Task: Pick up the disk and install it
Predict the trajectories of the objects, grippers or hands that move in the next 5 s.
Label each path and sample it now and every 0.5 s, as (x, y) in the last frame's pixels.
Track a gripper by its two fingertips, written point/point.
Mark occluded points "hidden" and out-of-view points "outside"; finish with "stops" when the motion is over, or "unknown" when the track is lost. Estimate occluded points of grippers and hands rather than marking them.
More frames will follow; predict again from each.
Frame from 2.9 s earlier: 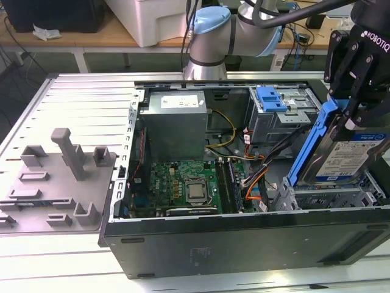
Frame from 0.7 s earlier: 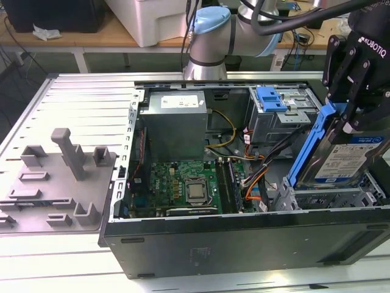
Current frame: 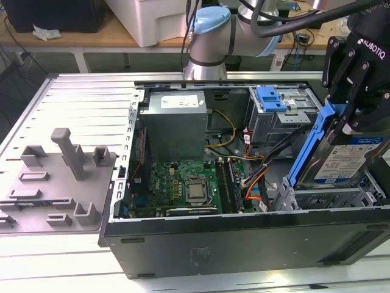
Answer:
hard disk in blue caddy: (342, 150) (341, 151) (340, 152) (340, 153) (340, 153) (340, 154) (339, 155) (338, 156) (337, 157) stops
gripper: (328, 126)/(337, 140) (327, 127)/(336, 142) (326, 128)/(335, 142) (326, 129)/(335, 143) (326, 129)/(335, 144) (325, 130)/(334, 144) (325, 131)/(334, 145) (324, 132)/(333, 146) (323, 133)/(332, 148) (322, 135)/(331, 150) (322, 136)/(330, 151)

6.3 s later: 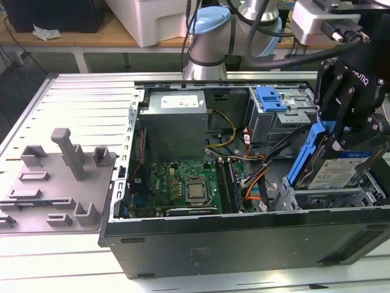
hard disk in blue caddy: (333, 163) (333, 164) (332, 165) (332, 165) (332, 165) (313, 201) (309, 209) stops

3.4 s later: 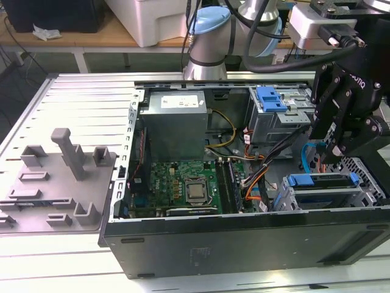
gripper: (317, 138)/(329, 160) (317, 138)/(329, 160) (317, 138)/(329, 160) (315, 136)/(327, 158) (315, 136)/(327, 158) (318, 136)/(330, 158) (323, 137)/(336, 158) (326, 138)/(340, 158) (328, 136)/(342, 156) (334, 133)/(347, 152) (337, 132)/(351, 151)

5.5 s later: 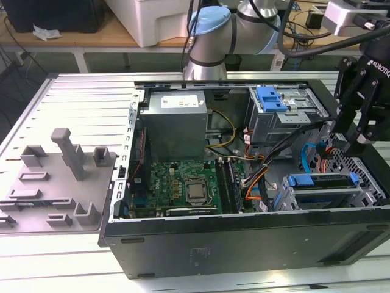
gripper: (339, 131)/(353, 150) (341, 131)/(354, 148) (342, 130)/(355, 147) (343, 128)/(356, 144) (346, 127)/(358, 143) (348, 127)/(361, 143) (348, 127)/(361, 142) (346, 124)/(359, 137) (348, 122)/(361, 134) (346, 120)/(360, 131) (342, 122)/(354, 132)

